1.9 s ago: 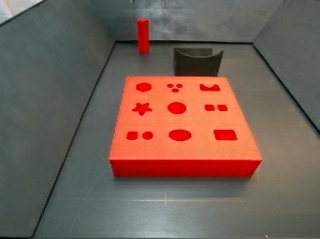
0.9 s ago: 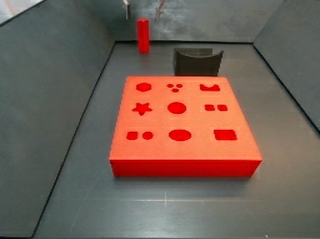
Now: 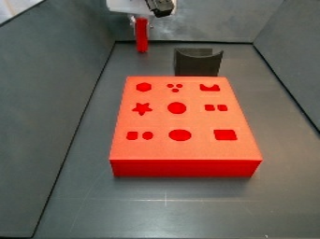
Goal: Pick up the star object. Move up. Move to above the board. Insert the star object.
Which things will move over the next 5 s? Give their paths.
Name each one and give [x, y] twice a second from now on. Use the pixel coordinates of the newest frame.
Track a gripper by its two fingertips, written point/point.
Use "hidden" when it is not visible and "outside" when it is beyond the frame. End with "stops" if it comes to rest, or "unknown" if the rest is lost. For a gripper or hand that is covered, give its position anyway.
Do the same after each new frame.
red star peg: [142, 35] [143, 34] [143, 20] [144, 7] hidden hidden hidden hidden hidden hidden hidden
gripper: [149, 36]/[138, 35] [150, 35]/[139, 34] [151, 23]/[139, 22] [152, 4]/[140, 4] outside outside outside outside outside outside outside

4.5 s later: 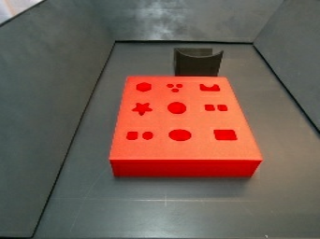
red star peg: hidden hidden hidden [149, 1] [138, 23] [147, 50] [146, 62] [144, 73] [143, 80] [141, 85] [140, 87]
gripper: outside outside outside outside [156, 25]/[131, 21] [162, 56]/[141, 50] [161, 70]/[142, 65] [158, 82]/[140, 77] [156, 87]/[138, 82] [154, 90]/[136, 84] [152, 91]/[134, 86]

